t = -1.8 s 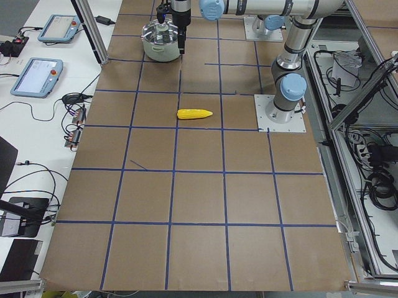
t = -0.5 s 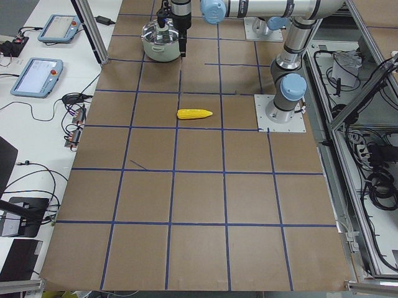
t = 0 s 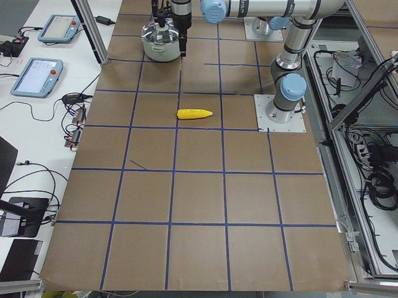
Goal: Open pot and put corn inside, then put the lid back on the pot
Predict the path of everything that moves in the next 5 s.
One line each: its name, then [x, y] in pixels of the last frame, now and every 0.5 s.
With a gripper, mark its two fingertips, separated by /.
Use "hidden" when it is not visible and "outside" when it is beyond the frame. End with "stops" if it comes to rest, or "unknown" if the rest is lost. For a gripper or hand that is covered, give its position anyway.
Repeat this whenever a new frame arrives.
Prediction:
yellow corn cob: [194, 114] [194, 114] [194, 114] [194, 114] [194, 114] [194, 114] [194, 114] [194, 114] [194, 114] [193, 112] [189, 104]
glass pot lid: [162, 30] [162, 30] [162, 30] [162, 29] [161, 24] [164, 17] [171, 6] [175, 0] stops
left gripper: [155, 17]/[155, 13] [157, 21]/[158, 17] [159, 24]/[160, 21] [161, 25]/[162, 23] [161, 20]/[161, 18] [160, 17]/[161, 15] outside outside outside outside outside
right gripper: [183, 57]/[183, 51] [183, 57]/[183, 51] [183, 57]/[183, 51] [183, 57]/[183, 51] [183, 57]/[183, 51] [185, 63]/[184, 58] [188, 80]/[186, 75] [188, 96]/[187, 90] [187, 111]/[186, 104] [185, 118]/[184, 111] [182, 109]/[181, 103]

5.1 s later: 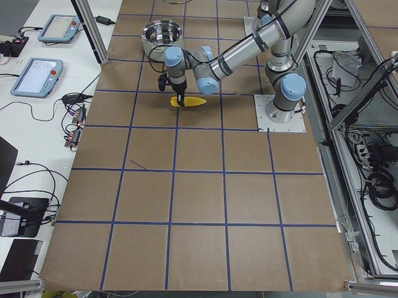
yellow corn cob: [188, 101] [172, 66] [165, 51] [159, 37] [158, 33] [162, 40] stops
glass pot lid: [177, 0] [177, 0] hidden hidden hidden hidden hidden hidden hidden [162, 26] [162, 29]
right gripper: [181, 106]/[180, 101] [165, 70]/[165, 64] [159, 54]/[158, 49] [153, 40]/[152, 35] [149, 35]/[148, 29] [148, 39]/[147, 33] [150, 45]/[149, 39] [155, 50]/[153, 43] [169, 53]/[168, 46] [182, 55]/[181, 49] [179, 58]/[178, 51]

